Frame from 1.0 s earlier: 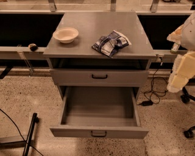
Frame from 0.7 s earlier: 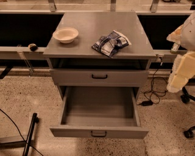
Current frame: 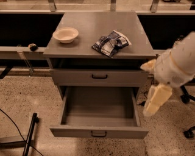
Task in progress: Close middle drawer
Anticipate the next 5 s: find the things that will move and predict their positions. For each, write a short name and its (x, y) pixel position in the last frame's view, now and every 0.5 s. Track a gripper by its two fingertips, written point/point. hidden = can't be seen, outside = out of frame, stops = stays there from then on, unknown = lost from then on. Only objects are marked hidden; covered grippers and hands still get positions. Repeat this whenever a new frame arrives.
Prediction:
robot gripper: (141, 67)/(146, 114) (131, 85)/(136, 132) (127, 97)/(131, 142) (124, 106)/(128, 148) (122, 115)/(125, 154) (120, 118)/(123, 155) (116, 124)/(120, 154) (114, 138)/(116, 151) (114, 145)/(114, 148) (114, 142)/(114, 145) (115, 140)/(115, 142)

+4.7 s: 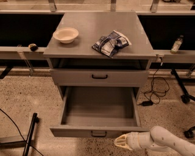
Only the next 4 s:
grey drawer with black handle: (99, 111) (99, 111) (99, 108) (99, 103) (100, 97) (100, 97) (100, 92) (100, 88) (100, 87)
robot gripper: (115, 141)/(115, 144) (115, 139)/(115, 142) (114, 133)/(113, 135) (113, 126)/(112, 128) (113, 121)/(112, 123) (112, 118)/(111, 120) (111, 112)/(110, 114) (111, 107)/(111, 109) (113, 105)/(112, 107)

